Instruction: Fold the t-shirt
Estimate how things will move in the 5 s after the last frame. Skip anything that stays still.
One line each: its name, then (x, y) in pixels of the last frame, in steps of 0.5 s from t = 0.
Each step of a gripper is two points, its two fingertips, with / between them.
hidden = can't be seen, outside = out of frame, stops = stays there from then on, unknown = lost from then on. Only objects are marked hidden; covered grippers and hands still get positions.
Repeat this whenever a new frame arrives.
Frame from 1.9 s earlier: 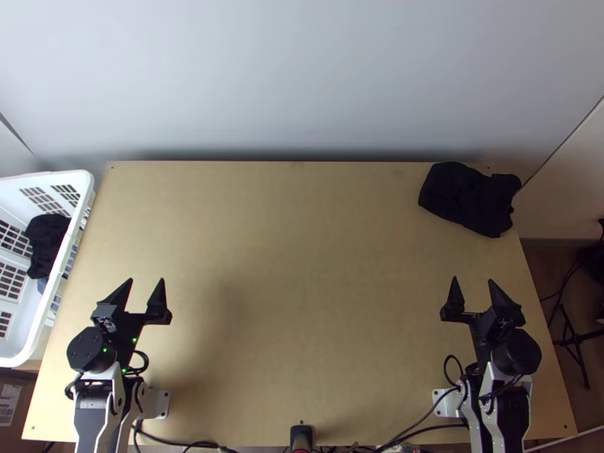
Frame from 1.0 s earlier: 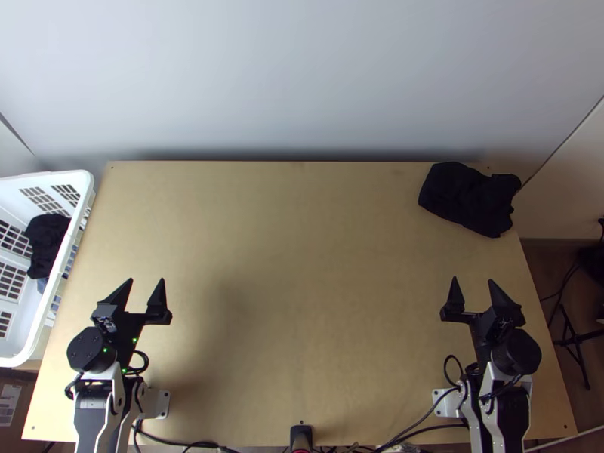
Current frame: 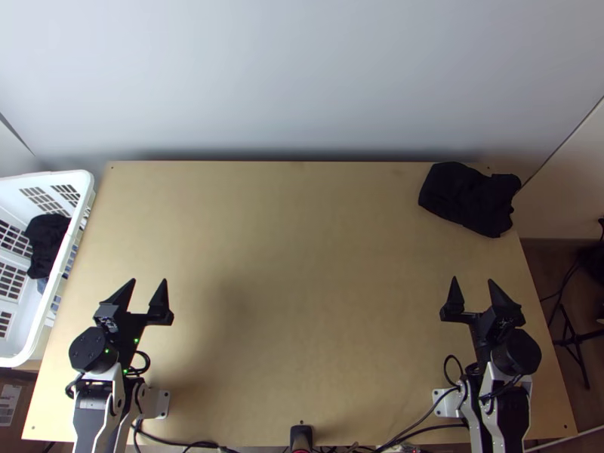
robot's left gripper: (139, 282)/(171, 283) (134, 282)/(166, 282) (127, 281)/(160, 280) (116, 271)/(152, 270) (100, 244)/(139, 243) (100, 185)/(138, 181) (108, 166)/(143, 160) (52, 181)/(86, 169) (8, 202)/(39, 186) outside/(23, 194) (2, 221)/(29, 206)
robot's right gripper: (450, 277)/(488, 280) (451, 277)/(488, 280) (451, 273)/(490, 275) (460, 262)/(502, 262) (479, 223)/(525, 225) (463, 167)/(508, 166) (437, 159)/(478, 156) (423, 175)/(462, 172) (413, 189)/(451, 183) (409, 198)/(447, 191) (412, 201)/(450, 194)

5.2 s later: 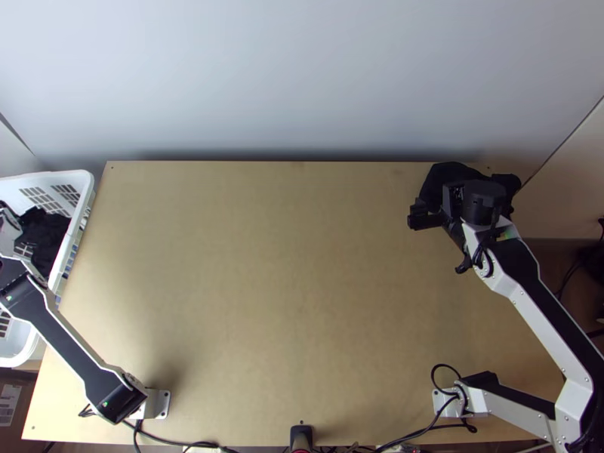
black t-shirt: (46, 244) (46, 244) (46, 244) (46, 244) (46, 244) (46, 244) (41, 238) (35, 232) (31, 222) (31, 208) (66, 175)
robot's left gripper: (7, 227)/(33, 213) (11, 248)/(37, 235) (23, 259)/(47, 247) (30, 259)/(54, 248) (45, 252)/(57, 247) (49, 251)/(49, 251) (28, 242)/(28, 242) (4, 214)/(4, 214) outside outside (49, 86)/(49, 86)
robot's right gripper: (413, 199)/(452, 192) (418, 198)/(456, 191) (419, 193)/(458, 185) (420, 189)/(460, 181) (421, 187)/(461, 180) (421, 187)/(461, 180) (419, 188)/(459, 181) (420, 185)/(460, 178) (417, 185)/(458, 178) (415, 190)/(455, 182) (411, 197)/(450, 190)

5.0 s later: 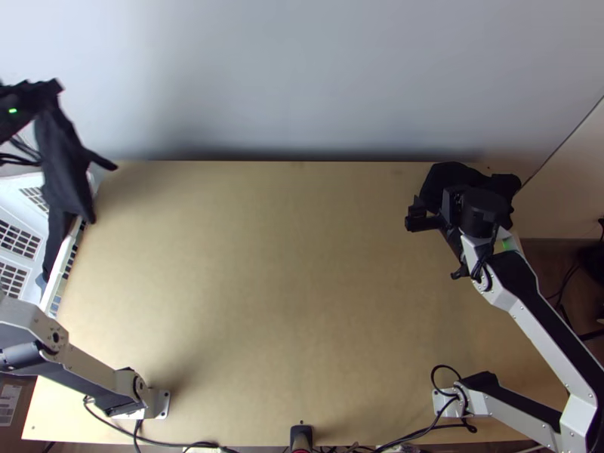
black t-shirt: (66, 175) (107, 171) (178, 194) (247, 209) (301, 220) (303, 236) (306, 252) stops
robot's left gripper: (49, 86)/(49, 86) (131, 77)/(131, 77) (259, 114)/(259, 114) (371, 146)/(371, 146) (436, 137)/(436, 137) (450, 140)/(493, 159) (377, 94)/(429, 113) (222, 74)/(271, 79) (158, 160)/(200, 161) (124, 207)/(165, 206) (126, 230)/(164, 227)
robot's right gripper: (411, 197)/(450, 190) (404, 210)/(441, 204) (391, 234)/(426, 228) (392, 246)/(426, 241) (393, 255)/(427, 249) (392, 258)/(426, 252) (391, 269)/(425, 261) (401, 264)/(438, 252) (359, 228)/(395, 212) (285, 201)/(315, 184) (249, 205)/(276, 188)

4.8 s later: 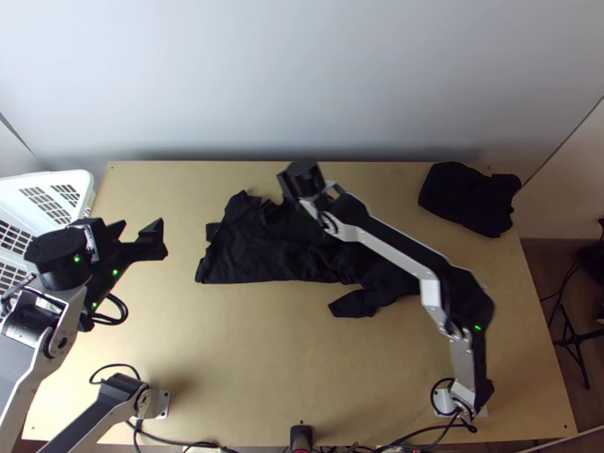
black t-shirt: (307, 255) (307, 255) (307, 255) (307, 254) (307, 253) (307, 254) (307, 254) (307, 253) (306, 247) (302, 223) (297, 198)
robot's left gripper: (124, 222)/(163, 220) (125, 243)/(163, 240) (121, 254)/(158, 251) (122, 256)/(158, 252) (127, 258)/(163, 255) (141, 256)/(175, 254) (140, 257)/(174, 256) (137, 256)/(172, 255) (136, 255)/(170, 254) (160, 257)/(193, 258) (224, 271)/(249, 280)
robot's right gripper: (257, 203)/(286, 185) (240, 207)/(266, 192) (231, 219)/(256, 203) (247, 212)/(256, 205) (245, 180)/(246, 179) (238, 181)/(258, 169) (237, 205)/(259, 191) (247, 209)/(253, 205) (248, 184)/(248, 184) (237, 131)/(237, 131) (241, 83)/(242, 82)

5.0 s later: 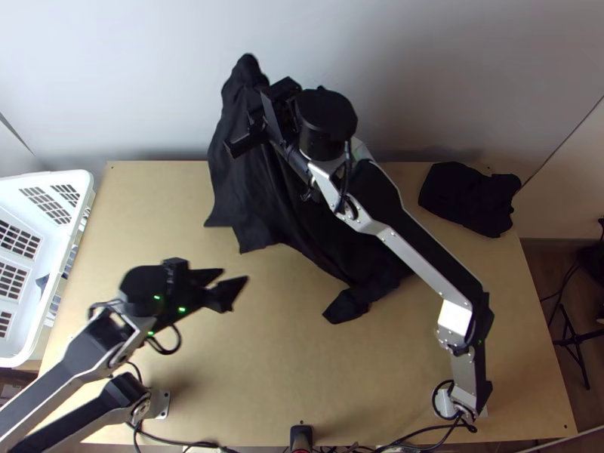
black t-shirt: (297, 198) (302, 170) (326, 160) (335, 156) (335, 151) (318, 165) (312, 171) (311, 172) (312, 171) (313, 171) (320, 167)
robot's left gripper: (224, 271)/(249, 280) (290, 281)/(314, 296) (324, 285)/(350, 298) (325, 289)/(325, 289) (269, 257)/(269, 257) (206, 210)/(206, 210) (223, 211)/(246, 220) (265, 250)/(289, 271) (270, 263)/(288, 287) (268, 263)/(279, 277) (266, 248)/(266, 248)
robot's right gripper: (241, 83)/(242, 82) (281, 12)/(281, 12) outside outside outside (366, 9)/(366, 9) (356, 28)/(356, 28) (354, 27)/(354, 27) (356, 26)/(356, 26) stops

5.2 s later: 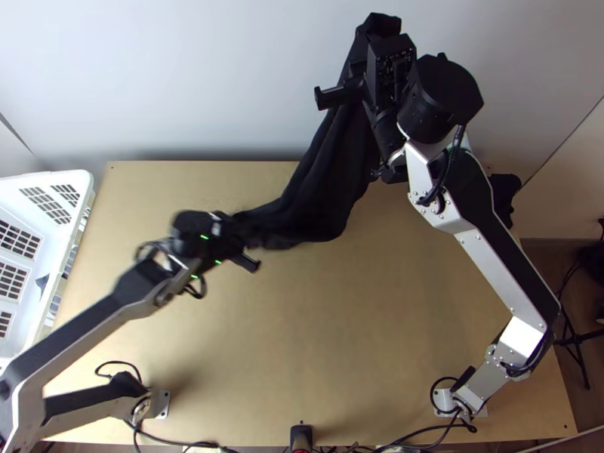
black t-shirt: (324, 165) (316, 173) (308, 181) (300, 186) (299, 187) (300, 186) (300, 186) (300, 185) (302, 184) (299, 188) (294, 193)
robot's left gripper: (250, 228)/(250, 228) (187, 201)/(187, 201) (167, 210)/(167, 210) (164, 223)/(183, 212) (175, 239)/(198, 229) (207, 256)/(232, 251) (204, 250)/(229, 243) (208, 248)/(232, 238) (221, 247)/(229, 243) (209, 235)/(209, 235) (162, 193)/(162, 193)
robot's right gripper: (356, 26)/(357, 26) (357, 42)/(357, 42) (357, 60)/(357, 60) (349, 77)/(349, 77) (345, 81)/(345, 81) (344, 77)/(345, 77) (349, 72)/(349, 72) (345, 75)/(345, 75) (348, 74)/(348, 74) (353, 72)/(353, 71) (357, 110)/(357, 110)

